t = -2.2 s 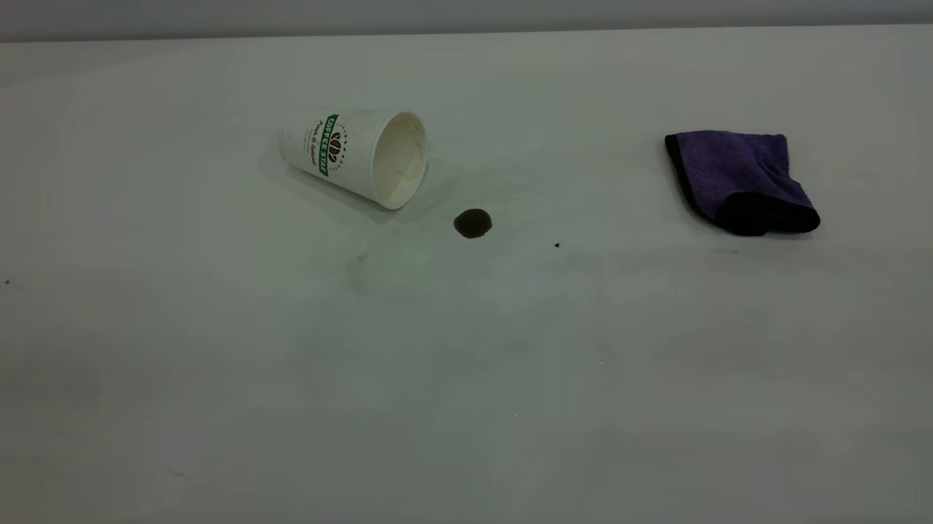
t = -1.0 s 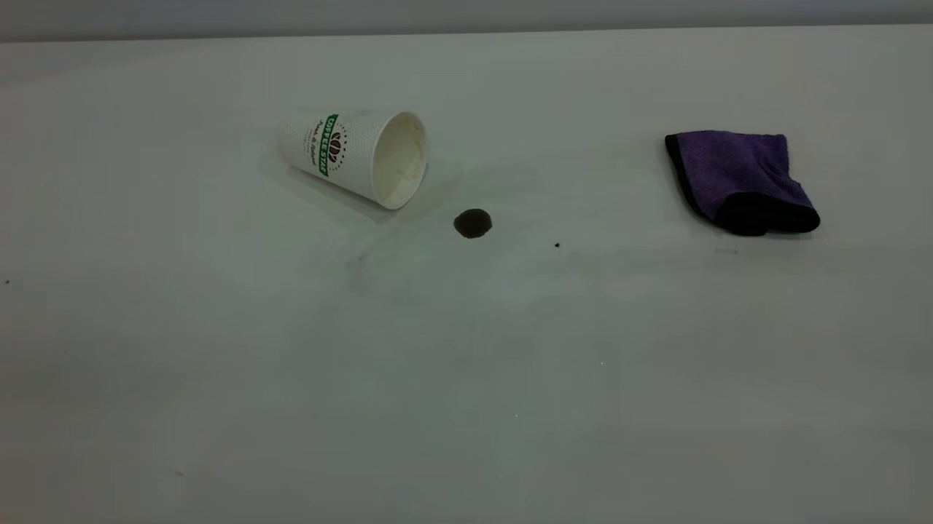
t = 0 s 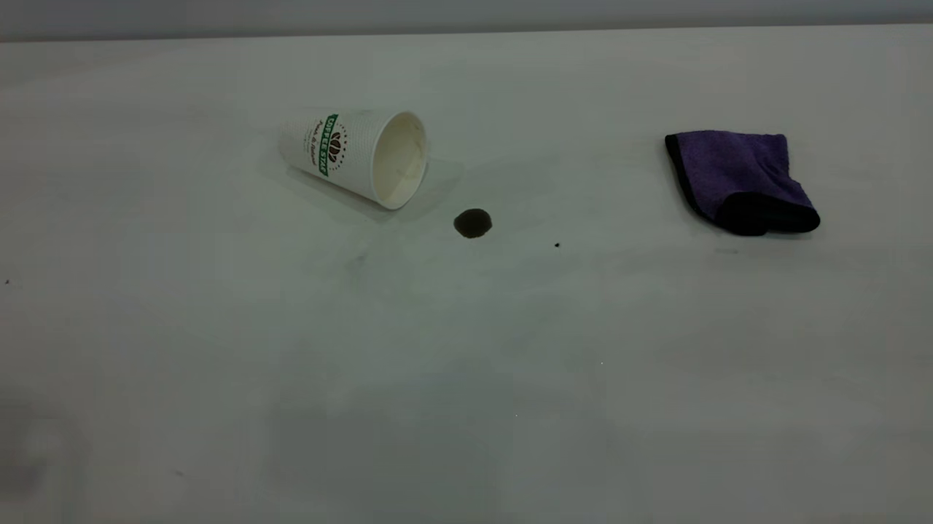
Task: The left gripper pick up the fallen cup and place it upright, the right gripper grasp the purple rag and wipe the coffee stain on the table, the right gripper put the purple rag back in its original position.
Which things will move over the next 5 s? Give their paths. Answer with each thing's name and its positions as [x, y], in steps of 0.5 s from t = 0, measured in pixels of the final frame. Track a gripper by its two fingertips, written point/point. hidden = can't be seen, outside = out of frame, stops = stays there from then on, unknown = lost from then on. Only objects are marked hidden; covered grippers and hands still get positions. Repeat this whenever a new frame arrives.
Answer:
white paper cup: [357, 157] [357, 157] [357, 157] [356, 156] [335, 142] [325, 107] [324, 65] [329, 98] [331, 111] stops
robot's left gripper: outside outside [315, 6]/[379, 65] [348, 84]/[396, 142] [337, 79]/[358, 123] outside [286, 21]/[287, 21] [295, 77]/[300, 78] [258, 25]/[321, 37] outside outside

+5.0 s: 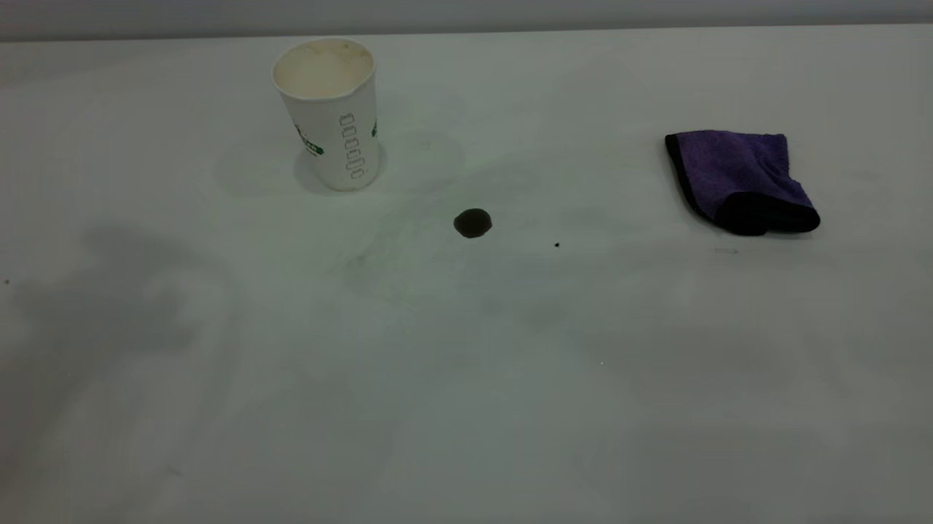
robot's right gripper: outside outside outside outside outside outside outside outside outside [883, 13]/outside [751, 123]/[815, 108]

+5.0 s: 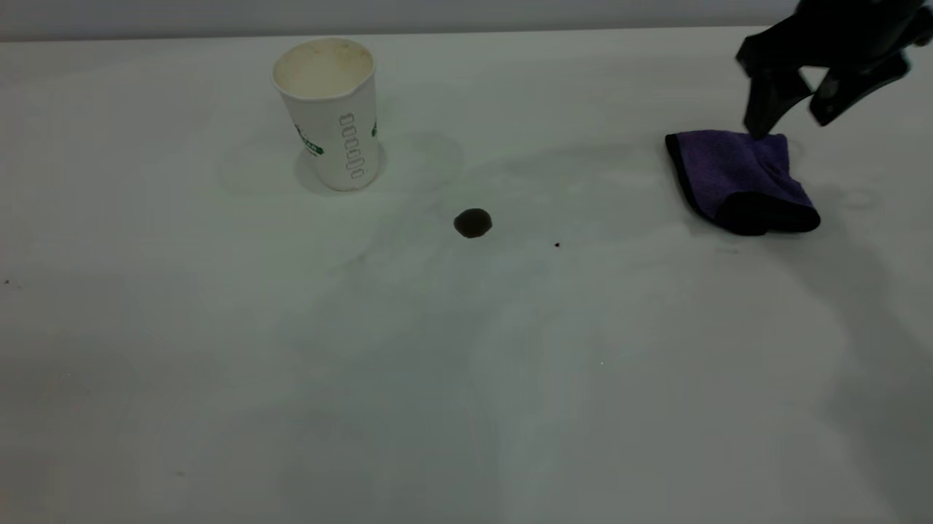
purple rag with black trim: [741, 180] [740, 180] [707, 188] [563, 223] [434, 257] [563, 225] [693, 192] [735, 182] stops
robot's right gripper: [756, 123]/[821, 108] [717, 164]/[770, 149] [725, 166]/[731, 165] [542, 202]/[546, 201] [390, 233]/[394, 232] [525, 197]/[530, 196] [724, 156]/[747, 158] outside outside outside outside

